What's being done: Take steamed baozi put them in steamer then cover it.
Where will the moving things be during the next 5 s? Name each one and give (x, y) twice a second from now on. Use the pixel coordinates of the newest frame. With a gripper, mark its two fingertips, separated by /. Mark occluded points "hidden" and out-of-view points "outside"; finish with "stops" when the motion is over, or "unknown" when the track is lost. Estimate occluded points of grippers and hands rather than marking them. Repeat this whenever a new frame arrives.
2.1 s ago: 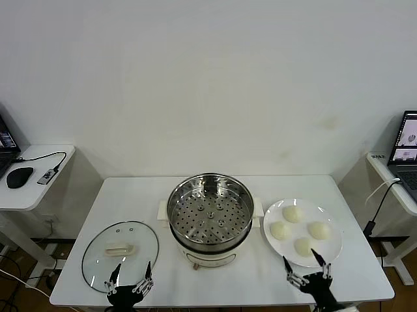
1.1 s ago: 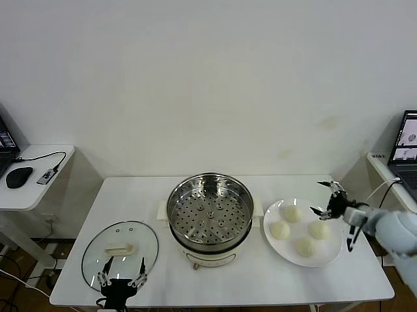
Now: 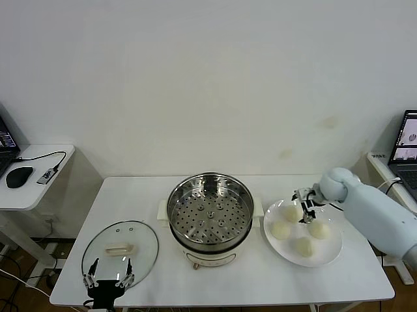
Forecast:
white baozi: (293, 213) (292, 213) (289, 209) (278, 193) (267, 177) (241, 172) (214, 184) (208, 192) stops
robot's left gripper: (98, 258)/(130, 258) (96, 258)/(127, 258) (95, 258)/(127, 258) (97, 256)/(128, 256) (97, 255)/(129, 255) (95, 251)/(127, 250) (94, 249)/(125, 247) (94, 247)/(126, 246) (92, 245)/(125, 244) stops
robot's right gripper: (294, 200)/(299, 221) (292, 204)/(297, 222) (292, 205)/(297, 219) (294, 192)/(299, 207) (273, 164)/(279, 179) (225, 168)/(235, 182) (204, 182)/(219, 192) (202, 189)/(220, 196) (206, 178)/(227, 191) (260, 171)/(272, 195) (288, 198)/(297, 222)

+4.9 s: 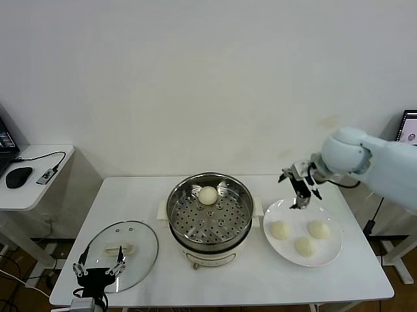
white baozi: (280, 229) (280, 229) (280, 229) (279, 229) (279, 228) (273, 205) (258, 184) (212, 192) (190, 206) (187, 212) (187, 212)
robot's right gripper: (286, 192)/(295, 217) (290, 213)/(298, 237) (284, 218)/(291, 241) (280, 220)/(285, 240) (282, 221)/(285, 235) (287, 195)/(290, 209) (247, 176)/(250, 192) (205, 188)/(207, 204) (192, 203)/(194, 218) (192, 197)/(194, 220) (232, 184)/(241, 209)

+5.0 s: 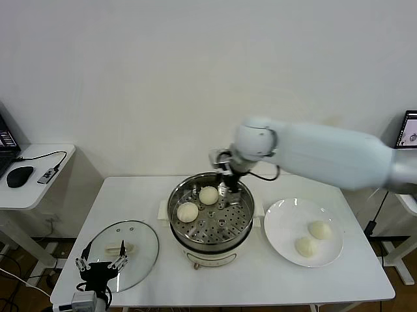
white baozi: (305, 246) (305, 246) (305, 246) (305, 246) (305, 246) (305, 246) (308, 224) (266, 218) (224, 212) (206, 222) (209, 228)
robot's left gripper: (92, 241)/(124, 240) (92, 243)/(124, 241) (98, 245)/(129, 243) (98, 247)/(129, 245) (98, 246)/(129, 245) (99, 246)/(129, 245) (100, 246)/(131, 244) (97, 245)/(128, 243) (95, 242)/(126, 241) stops
robot's right gripper: (232, 184)/(241, 209) (294, 200)/(305, 224) (315, 226)/(327, 251) (313, 236)/(323, 261) (307, 237)/(315, 259) (306, 240)/(311, 255) (306, 210)/(310, 225) (261, 171)/(267, 186) (208, 196)/(219, 210) (200, 219)/(216, 228) (201, 228)/(220, 235)

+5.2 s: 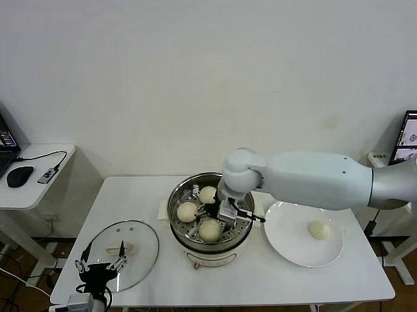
white baozi: (319, 229) (319, 229) (319, 229) (319, 229) (319, 229) (319, 229) (319, 223) (317, 207) (276, 187) (234, 192) (231, 207)
robot's left gripper: (92, 243)/(124, 240) (93, 240)/(124, 238) (97, 241)/(128, 240) (96, 242)/(127, 241) (94, 241)/(125, 240) (94, 242)/(125, 240) (92, 242)/(124, 240) (97, 240)/(128, 239) (102, 240)/(133, 239) (97, 238)/(128, 237) (95, 238)/(126, 236)
robot's right gripper: (200, 223)/(225, 232) (231, 185)/(249, 206) (293, 193)/(304, 218) (320, 214)/(329, 238) (326, 218)/(333, 241) (320, 221)/(325, 241) (320, 221)/(324, 236) (314, 198)/(318, 213) (267, 173)/(269, 190) (235, 186)/(237, 204) (232, 201)/(234, 217)

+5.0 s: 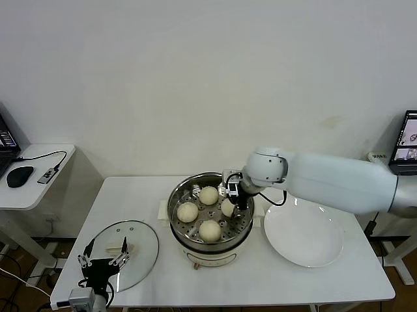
robot's left gripper: (95, 238)/(126, 236) (94, 239)/(126, 237) (94, 240)/(125, 238) (100, 240)/(131, 239) (91, 238)/(122, 240) (79, 249)/(102, 261) (102, 243)/(111, 258) (114, 235)/(119, 250) (117, 226)/(121, 241) (117, 224)/(120, 234) (115, 230)/(116, 232)
robot's right gripper: (232, 201)/(234, 217) (231, 195)/(232, 219) (233, 176)/(230, 202) (242, 161)/(227, 183) (289, 159)/(262, 173) (355, 184)/(321, 188) (389, 201)/(351, 201) (397, 207)/(359, 206) (396, 210)/(358, 209) (392, 212)/(354, 211) (388, 210)/(351, 210)

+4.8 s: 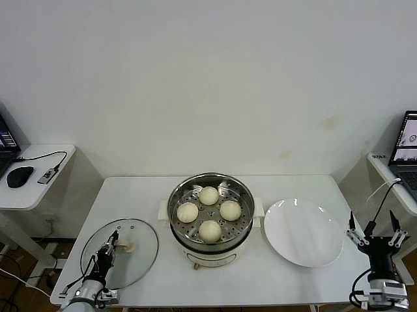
glass lid with cream handle: (119, 254) (107, 253) (90, 232) (131, 211) (166, 205) (197, 201) (208, 205) (211, 207) stops
robot's left gripper: (117, 228)/(119, 233) (104, 229)/(105, 230) (81, 206)/(83, 208) (125, 183)/(125, 185) (167, 169)/(167, 171) (195, 172)/(196, 174) (206, 176)/(206, 177) (209, 179)/(209, 181) (211, 182)/(211, 184) (207, 179)/(209, 190) (185, 188)/(197, 208)
robot's right gripper: (390, 211)/(353, 211) (384, 207)/(347, 208) (376, 209)/(340, 211) (362, 213)/(329, 216) (350, 215)/(318, 220) (344, 218)/(313, 223) (341, 219)/(311, 225) (338, 220)/(309, 226) stops

